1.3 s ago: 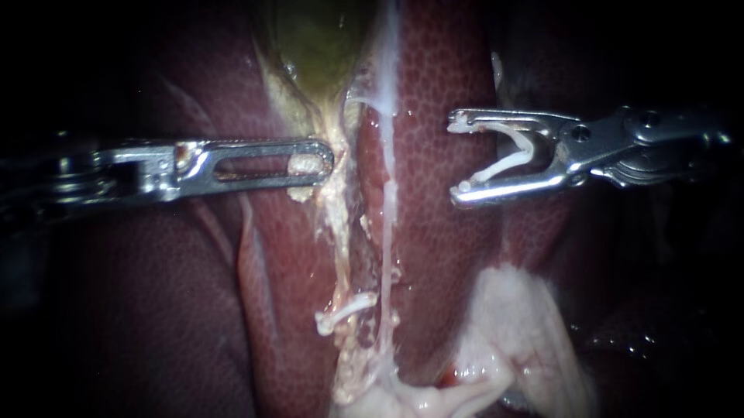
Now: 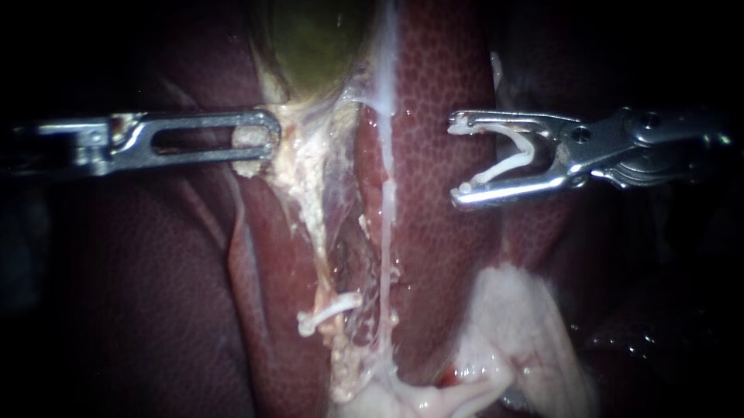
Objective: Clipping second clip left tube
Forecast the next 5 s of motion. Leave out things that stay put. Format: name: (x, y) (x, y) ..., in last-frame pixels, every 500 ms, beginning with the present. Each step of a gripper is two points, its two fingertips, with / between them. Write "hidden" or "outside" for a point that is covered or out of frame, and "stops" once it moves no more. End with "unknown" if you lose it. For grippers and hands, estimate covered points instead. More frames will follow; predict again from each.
white surgical clip: (498, 154) (491, 164) (484, 173) (442, 207) (391, 248) (344, 284) (325, 305) (308, 318) (300, 319) (299, 316) (297, 313)
pale duct with fatty tissue: (309, 209) (302, 207) (295, 206) stops
closed white surgical clip: (329, 311) (322, 310) (314, 309) (312, 309) (312, 309) (310, 309) (302, 312) stops
left gripper: (280, 131)/(278, 139) (270, 125)/(268, 134) (259, 120)/(258, 129) (257, 118)/(255, 128) (256, 118)/(255, 128) (255, 118)/(254, 128) (257, 118)/(255, 128) (262, 120)/(260, 129) stops
right gripper: (450, 121)/(453, 199) (443, 130)/(447, 208) (436, 140)/(441, 218) (397, 175)/(401, 251) (349, 216)/(354, 290) (307, 252)/(310, 325) (286, 275)/(291, 346) (267, 291)/(274, 358) (259, 298)/(265, 353) (257, 304)/(262, 341) (256, 310)/(259, 330)

